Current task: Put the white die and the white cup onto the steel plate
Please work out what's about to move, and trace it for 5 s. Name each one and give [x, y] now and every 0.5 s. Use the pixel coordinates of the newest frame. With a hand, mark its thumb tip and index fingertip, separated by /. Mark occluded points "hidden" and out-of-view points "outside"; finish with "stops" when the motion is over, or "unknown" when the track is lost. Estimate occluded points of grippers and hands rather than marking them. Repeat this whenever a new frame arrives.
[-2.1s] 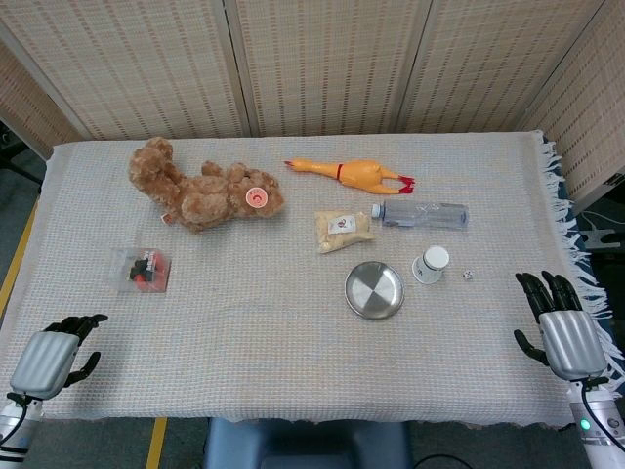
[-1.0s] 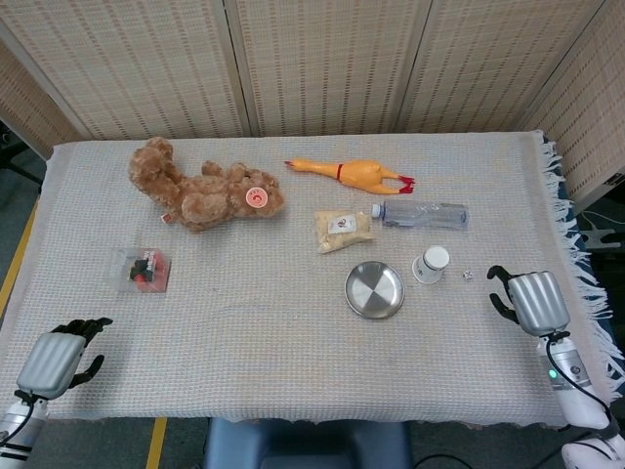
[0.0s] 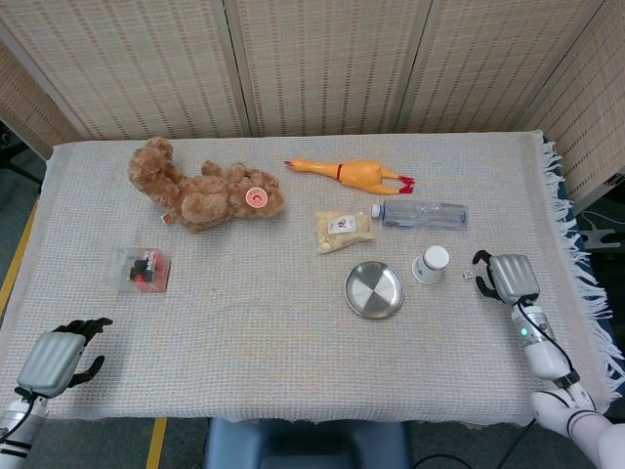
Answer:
small white die: [468, 276] [468, 276] [468, 276] [464, 278] [439, 295] [400, 311] [378, 301] [367, 300] stops
right robot hand: [478, 278]/[475, 262] [467, 280]/[462, 266] [468, 281]/[464, 268] [464, 283]/[461, 271] [441, 301]/[437, 289] [403, 318]/[397, 305] [383, 307]/[375, 290] [387, 300]/[372, 267] [406, 272]/[391, 233] [423, 267]/[414, 229] [421, 264]/[418, 241]

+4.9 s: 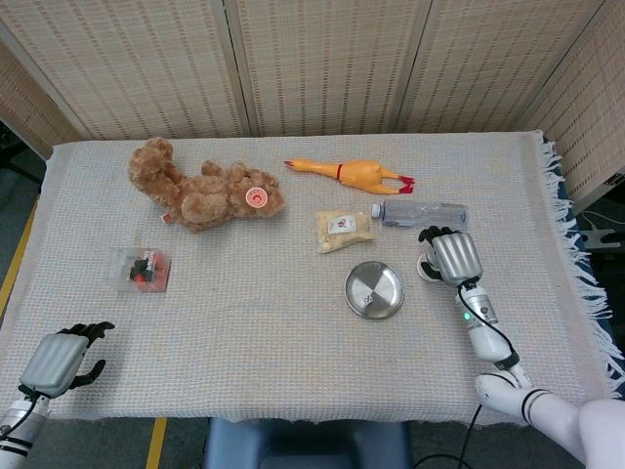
white paper cup: [434, 264] [413, 276] [386, 298] [379, 298] [379, 290] [383, 282] [380, 286] [379, 286] [379, 289] [382, 287] [376, 295]
right robot hand: [424, 264]/[420, 239] [401, 278]/[400, 260] [378, 301]/[375, 283] [371, 301]/[368, 284] [370, 293]/[367, 276] [373, 285]/[371, 269] [368, 292]/[367, 276] [366, 292]/[365, 278] [366, 295]/[365, 280] [368, 291]/[367, 277] [361, 298]/[362, 284]

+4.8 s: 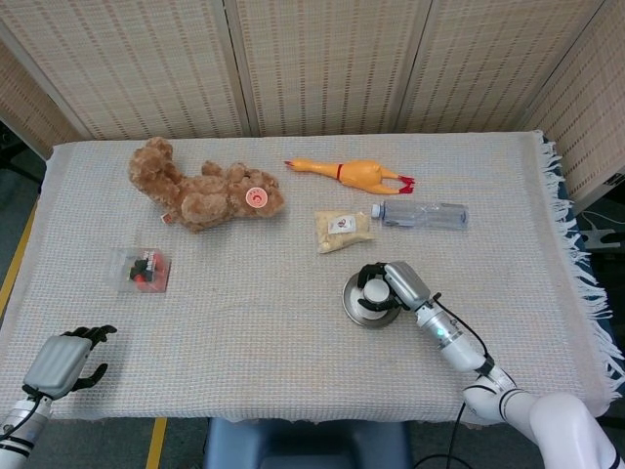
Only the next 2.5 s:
white paper cup: [374, 298] [379, 292] [382, 286] [409, 285] [424, 282] [431, 279]
right robot hand: [359, 300]/[360, 285] [364, 296]/[364, 282] [368, 292]/[368, 278] [394, 287]/[395, 274] [419, 288]/[416, 264] [433, 289]/[427, 257]

